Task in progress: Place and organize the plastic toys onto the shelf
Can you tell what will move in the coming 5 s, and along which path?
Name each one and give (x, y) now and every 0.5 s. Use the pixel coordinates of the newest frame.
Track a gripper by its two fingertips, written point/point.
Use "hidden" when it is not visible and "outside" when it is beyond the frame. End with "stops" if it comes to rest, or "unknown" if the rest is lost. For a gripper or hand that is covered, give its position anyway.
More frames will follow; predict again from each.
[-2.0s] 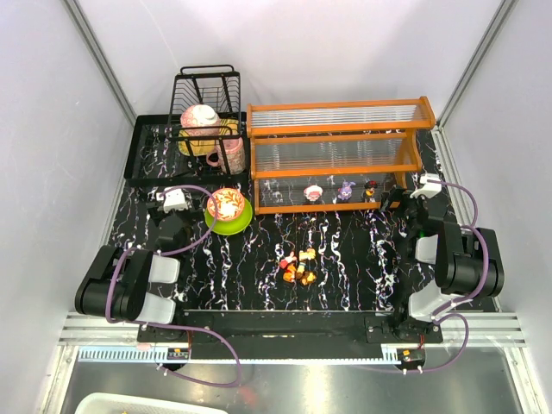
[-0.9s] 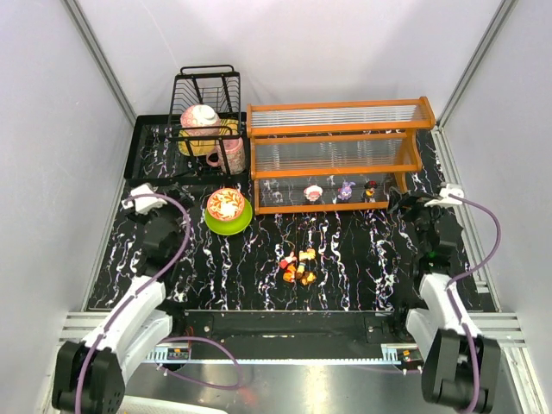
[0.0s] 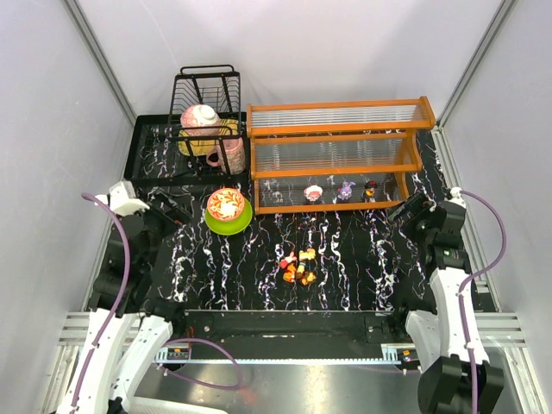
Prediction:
small yellow-orange bear figurine: (308, 278) (308, 278) (308, 278) (308, 278) (308, 278) (308, 278) (309, 280) (310, 283) (310, 289) stops
robot's left gripper: (163, 210)/(188, 196) (182, 223)/(206, 213) (210, 234)/(236, 230) (220, 233)/(246, 230) (225, 232)/(251, 232) stops
robot's right gripper: (387, 209)/(407, 228) (377, 217)/(396, 236) (339, 225)/(361, 237) (311, 247)/(329, 255) (309, 257)/(322, 261) (305, 265)/(318, 266) (305, 273)/(315, 273) (306, 277)/(313, 277) (314, 277)/(314, 277) (311, 275)/(327, 277) (307, 280)/(317, 278)

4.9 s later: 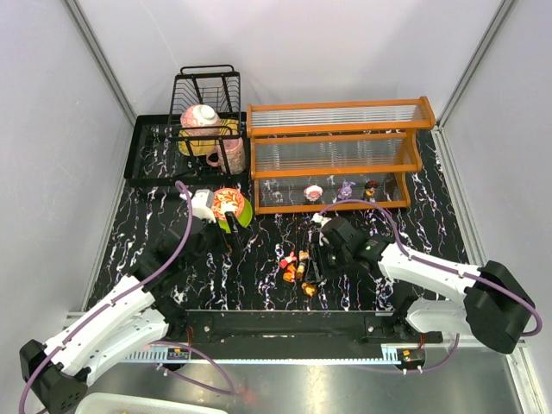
small yellow-orange bear figurine: (310, 289) (310, 289) (310, 289) (310, 289) (310, 289) (310, 289) hidden hidden (298, 292) stops
robot's right gripper: (306, 280)/(317, 278) (306, 285)/(317, 282) (303, 289)/(314, 286) (304, 292)/(314, 289) (305, 291)/(316, 289) (306, 291)/(315, 289) (305, 284)/(314, 281) (293, 297)/(306, 288) (290, 301)/(314, 287) (294, 294)/(317, 286) (295, 290)/(312, 287)

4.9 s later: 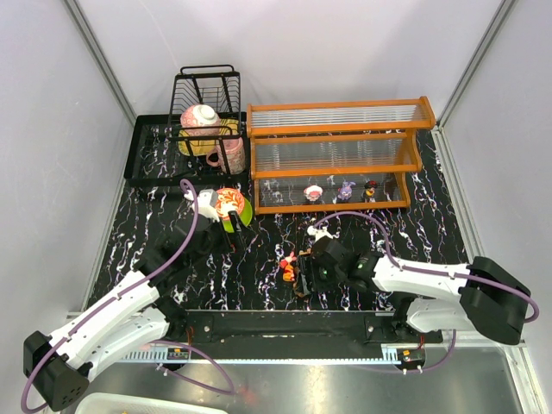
small yellow-orange bear figurine: (301, 291) (301, 291) (301, 291) (301, 291) (301, 291) (301, 291) (303, 289) (301, 274) (304, 251) (303, 233) (283, 226)
robot's left gripper: (230, 234)/(254, 234) (229, 234)/(254, 234) (229, 234)/(254, 233) (229, 234)/(254, 233) (228, 234)/(253, 233) (226, 237)/(251, 236) (226, 236)/(251, 235) (226, 236)/(251, 235) (226, 236)/(250, 234) (225, 236)/(250, 234) (244, 226)/(265, 235)
robot's right gripper: (296, 290)/(312, 287) (293, 290)/(309, 286) (296, 292)/(311, 289) (289, 287)/(304, 283) (291, 288)/(305, 283) (291, 287)/(303, 281) (297, 287)/(303, 283) (292, 266)/(299, 262) (303, 237)/(310, 236) (303, 224)/(310, 223) (281, 216)/(287, 215)

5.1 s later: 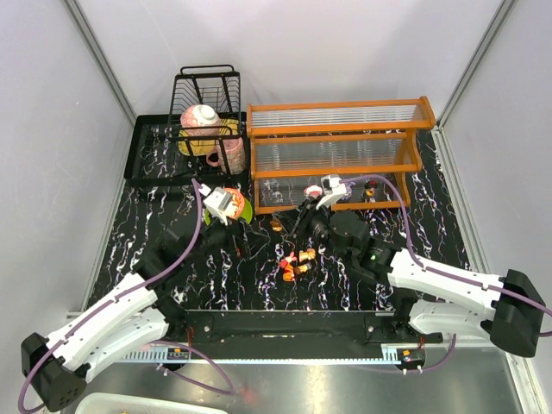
small yellow-orange bear figurine: (277, 224) (270, 229) (267, 230) (266, 230) (264, 229) (261, 229) (261, 230) (259, 232) (259, 233) (259, 233) (269, 227)
robot's left gripper: (248, 226)/(269, 238) (258, 223)/(277, 238) (262, 224)/(279, 239) (268, 230)/(275, 236) (269, 232)/(274, 236) (264, 229)/(270, 235) (260, 231)/(266, 237) (260, 232)/(266, 239) (260, 233)/(266, 239) (258, 231)/(266, 241) (241, 220)/(262, 241)
robot's right gripper: (275, 213)/(281, 212) (268, 218)/(274, 218) (264, 221)/(270, 220) (262, 222)/(268, 221) (261, 223)/(268, 222) (257, 222)/(270, 220) (257, 222)/(270, 223) (257, 227)/(266, 227) (257, 227)/(264, 227) (257, 227)/(262, 227) (272, 218)/(278, 218)

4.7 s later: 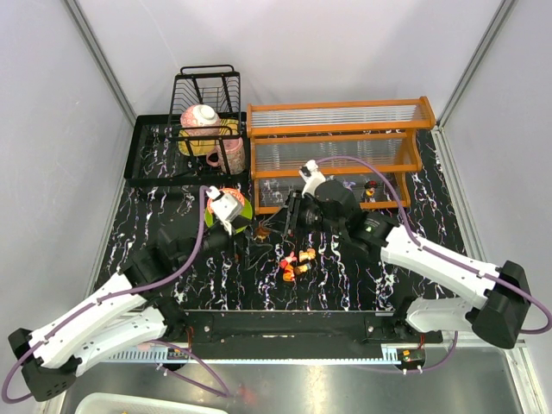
small yellow-orange bear figurine: (262, 233) (276, 222) (281, 219) (279, 214) (284, 206) (284, 200) stops
robot's left gripper: (251, 223)/(271, 245) (224, 215)/(249, 231) (215, 215)/(242, 227) stops
robot's right gripper: (265, 225)/(270, 225) (281, 217)/(287, 217) (283, 214)/(290, 213) (277, 213)/(283, 211) (283, 203)/(289, 202) (283, 197)/(289, 195) stops

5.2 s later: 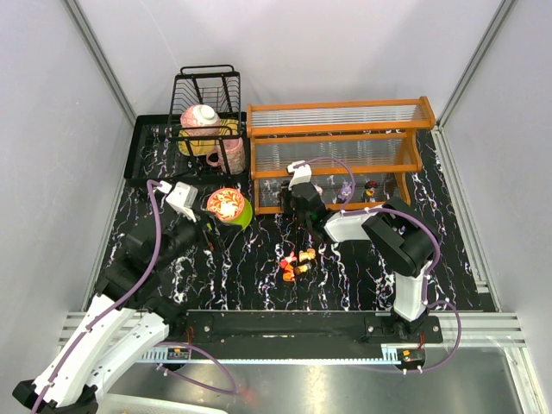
robot's left gripper: (216, 215)/(241, 225) (216, 215)/(240, 226) (215, 215)/(240, 226) (215, 215)/(239, 225) (214, 214)/(239, 224) (215, 213)/(240, 220) (217, 213)/(242, 219) (239, 223)/(262, 235) (269, 237)/(289, 255) (290, 236)/(304, 258) (299, 237)/(310, 257)
robot's right gripper: (280, 195)/(287, 193) (278, 196)/(288, 193) (277, 196)/(290, 193) (277, 192)/(292, 189) (284, 195)/(300, 193) (311, 202)/(326, 201) (319, 234)/(328, 235) (315, 240)/(323, 243) (323, 235)/(331, 239) (327, 235)/(335, 238) (334, 237)/(342, 240)

